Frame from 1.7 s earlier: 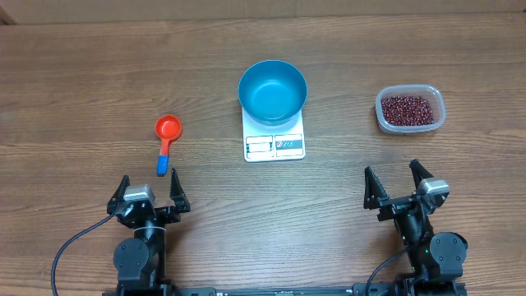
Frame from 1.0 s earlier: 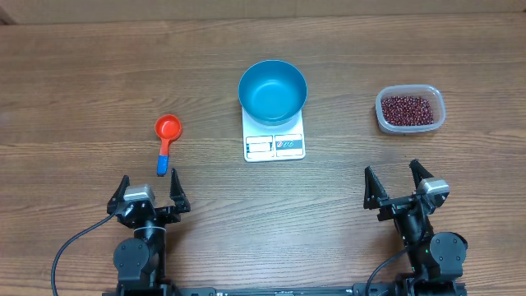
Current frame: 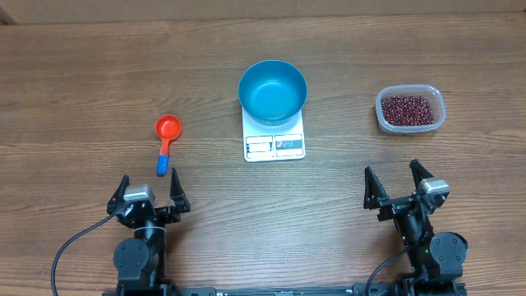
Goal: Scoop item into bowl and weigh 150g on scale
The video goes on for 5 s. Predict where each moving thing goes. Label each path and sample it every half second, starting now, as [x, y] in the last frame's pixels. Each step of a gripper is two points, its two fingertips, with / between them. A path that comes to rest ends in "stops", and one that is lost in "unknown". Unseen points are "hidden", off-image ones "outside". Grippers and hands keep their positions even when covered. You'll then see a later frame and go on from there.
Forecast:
robot's left gripper: [130, 177]/[173, 170] [130, 177]/[173, 170] [130, 177]/[173, 170] [130, 177]/[173, 170] [132, 176]/[175, 171] [129, 169]/[175, 165] [137, 152]/[183, 150] [148, 122]/[193, 124] [139, 119]/[178, 113] [141, 119]/[167, 112] [155, 128]/[168, 124]

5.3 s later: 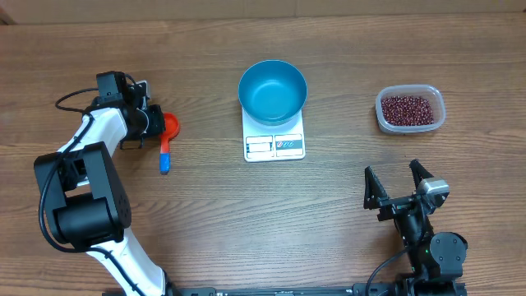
red measuring scoop with blue handle: [166, 137] [171, 127] [197, 105] [224, 101] [233, 101] [246, 107] [261, 116] [273, 122] [281, 123] [287, 123] [290, 123]
robot's left gripper: [159, 125]/[164, 124] [162, 125]/[162, 125] [182, 93]/[182, 93] [212, 102]/[212, 102] [214, 103]/[214, 103] [240, 111]/[240, 111] [253, 120]/[253, 120] [261, 132]/[261, 132] [271, 132]/[271, 132] [272, 130]/[272, 130] [275, 130]/[276, 130]
robot's right gripper: [369, 168]/[411, 162] [369, 168]/[411, 162] [369, 168]/[411, 162] [364, 170]/[395, 165] [366, 166]/[389, 167] [351, 130]/[371, 134] [308, 124]/[319, 129] [294, 128]/[303, 132] [294, 128]/[300, 131] stops

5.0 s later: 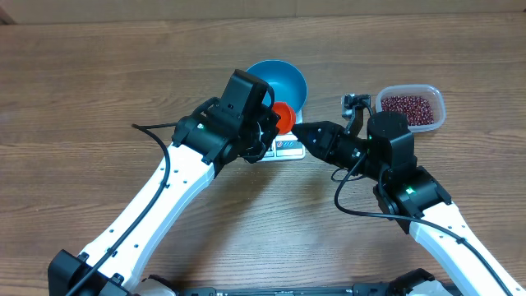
red measuring scoop with blue handle: [290, 123] [293, 124] [321, 133] [370, 140] [390, 135] stops
robot's left gripper: [275, 130]/[276, 130] [267, 145]/[284, 117] [239, 127]/[264, 103] [236, 109]/[255, 108] [270, 142]/[270, 142] [277, 147]/[277, 147] [280, 149]/[280, 149] [280, 146]/[280, 146] [279, 143]/[279, 143] stops
robot's right gripper: [295, 129]/[298, 131] [297, 130]/[297, 130] [324, 137]/[324, 137] [372, 144]/[372, 144] [390, 139]/[390, 139] stops

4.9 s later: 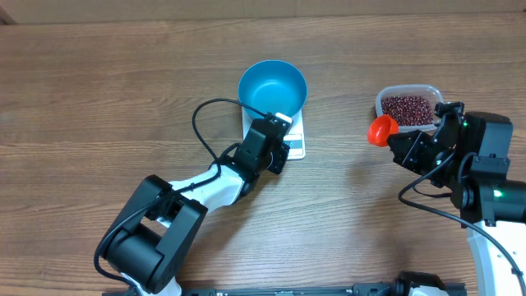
robot's left gripper: [280, 142]/[280, 142] [279, 140]/[279, 141] [279, 140]/[280, 140] [280, 140]/[280, 140] [279, 141]/[280, 141] [280, 142]/[280, 143] [279, 144]/[279, 144] [279, 135]/[279, 135] [261, 141]/[261, 141] [255, 151]/[255, 151] [251, 150]/[252, 150]

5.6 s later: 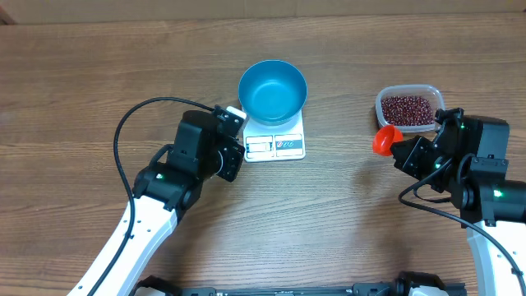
red measuring scoop with blue handle: [394, 145] [394, 145] [394, 148] [397, 144] [412, 122] [427, 100] [435, 88] [435, 90] [435, 92] [431, 104] [425, 108]
robot's left gripper: [237, 143]/[237, 143] [221, 140]/[257, 159] [221, 140]/[257, 159] [222, 134]/[258, 154] stops
robot's right gripper: [394, 148]/[394, 148] [394, 148]/[394, 148] [394, 152]/[394, 152] [394, 152]/[394, 152] [416, 117]/[416, 117] [438, 81]/[438, 81] [445, 90]/[445, 90] [437, 95]/[437, 95] [436, 94]/[436, 94] [428, 110]/[428, 110] [424, 111]/[424, 111]

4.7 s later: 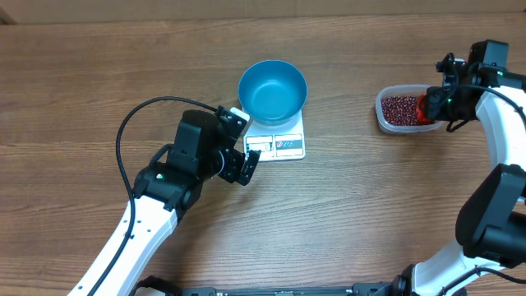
red measuring scoop with blue handle: [429, 109] [421, 108] [415, 109] [412, 111] [413, 112] [418, 110] [420, 103] [422, 96] [396, 90] [353, 86] [309, 81]
robot's right gripper: [429, 110]/[429, 110] [415, 118]/[415, 118] [407, 119]/[407, 119] [400, 118]/[400, 118] [406, 120]/[406, 120] [415, 121]/[415, 121] [422, 119]/[422, 119] [423, 109]/[423, 109] [405, 102]/[405, 102] [341, 90]/[341, 90] [301, 90]/[301, 90]

